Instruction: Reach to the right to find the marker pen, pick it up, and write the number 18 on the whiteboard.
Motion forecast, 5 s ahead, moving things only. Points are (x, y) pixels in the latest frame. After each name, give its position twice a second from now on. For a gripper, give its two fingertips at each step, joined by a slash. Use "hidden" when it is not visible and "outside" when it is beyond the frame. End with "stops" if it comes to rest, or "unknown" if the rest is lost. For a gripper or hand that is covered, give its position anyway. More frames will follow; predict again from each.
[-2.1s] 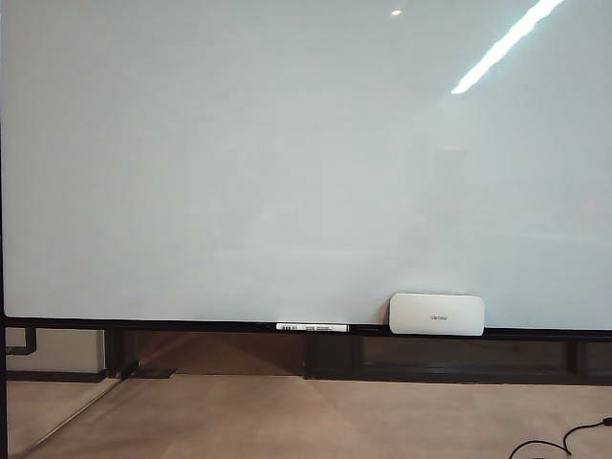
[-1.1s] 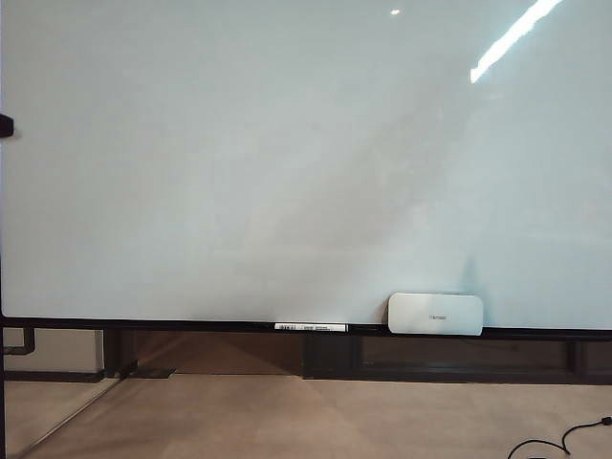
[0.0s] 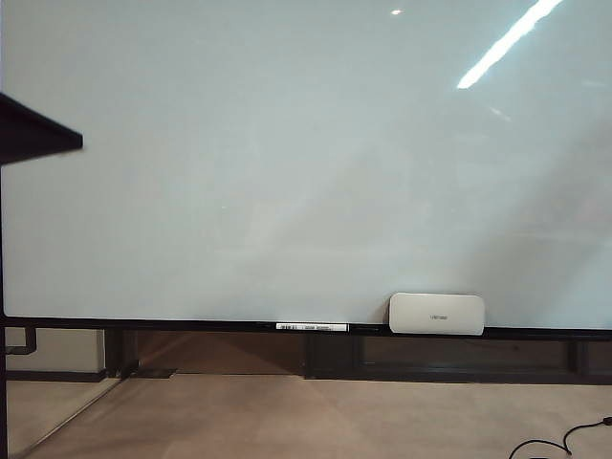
robot's left gripper: (99, 159)/(99, 159) (100, 175)/(101, 175) (95, 177)/(95, 177) (86, 180)/(87, 180) (79, 189)/(80, 189) (72, 191)/(73, 191) stops

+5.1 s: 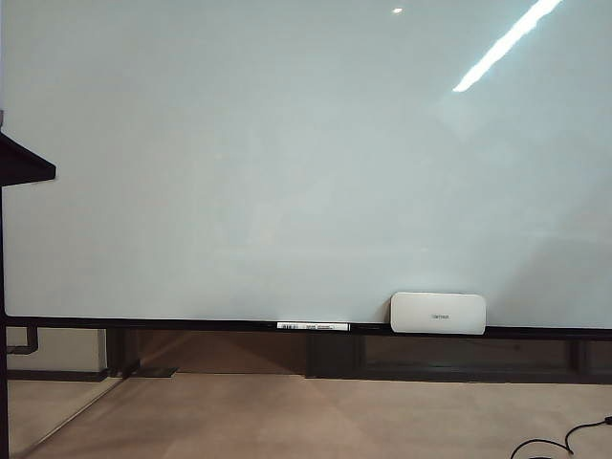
robot's left gripper: (71, 191)/(71, 191) (72, 185)/(73, 185) (73, 199)/(73, 199) (89, 196)/(92, 195) (156, 18)/(156, 13) outside stops

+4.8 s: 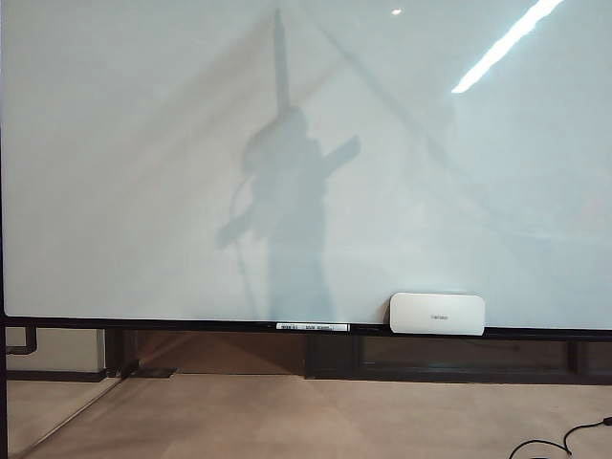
marker pen: hidden hidden hidden hidden (302, 6) (298, 64) hidden hidden hidden hidden hidden
robot's right gripper: outside outside outside outside (317, 10)/(325, 9) (313, 100)/(321, 98) (303, 18)/(311, 17) (340, 22)/(348, 20) (343, 32)/(351, 29) (342, 32)/(350, 30) (350, 34)/(358, 32)

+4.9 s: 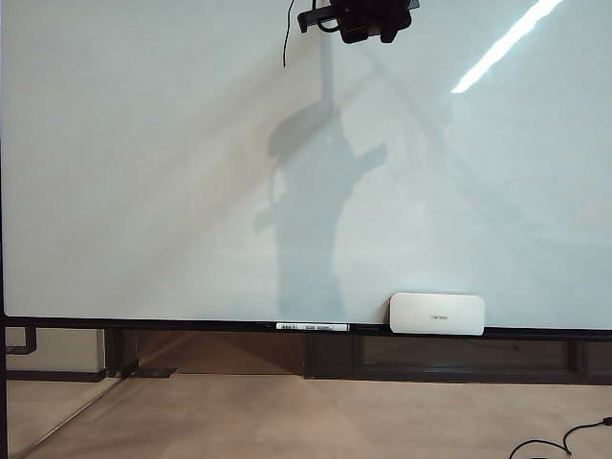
marker pen: hidden (340, 33) (339, 53) (338, 76) hidden hidden hidden hidden (340, 5) hidden (364, 9)
robot's right gripper: (351, 34)/(359, 32) (356, 50)/(364, 48) (357, 116)/(365, 114) (346, 89)/(354, 87) (346, 20)/(354, 18) (350, 29)/(358, 27) (357, 39)/(365, 37) (353, 39)/(361, 38) (359, 44)/(367, 42) (380, 46)/(388, 44) (386, 50)/(394, 47)

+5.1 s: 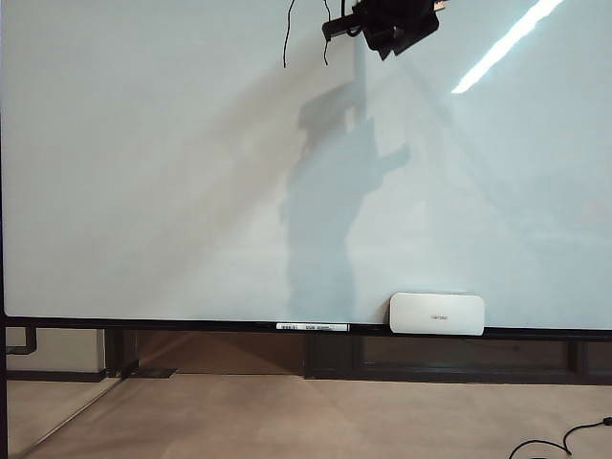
marker pen: (364, 9) (364, 37) (362, 63) (360, 59) hidden (329, 34) (332, 33) (340, 32) (346, 33) (350, 33) hidden
robot's right gripper: (386, 54)/(394, 51) (386, 78)/(394, 75) (385, 112)/(393, 110) (382, 109)/(390, 106) (356, 68)/(364, 66) (348, 81)/(356, 79) (353, 78)/(360, 76) (360, 79)/(367, 77) (364, 80)/(371, 78) (377, 82)/(385, 79) (379, 81)/(387, 78)

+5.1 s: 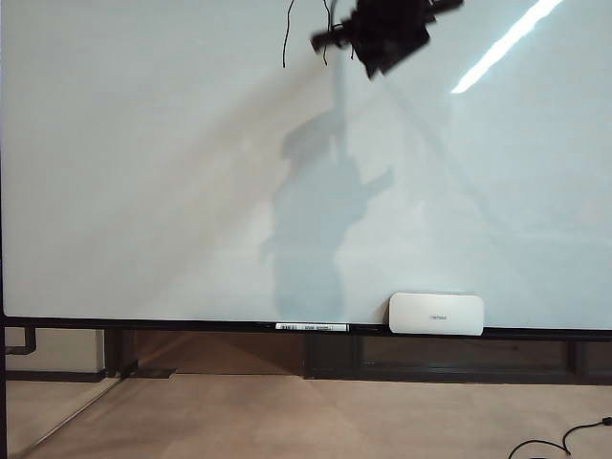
robot's right gripper: (373, 74)/(381, 72) (353, 96)/(361, 94) (355, 99)/(362, 97) (360, 105)/(367, 102) (368, 118)/(376, 116) (388, 112)/(396, 108) (402, 78)/(410, 75) outside outside stops

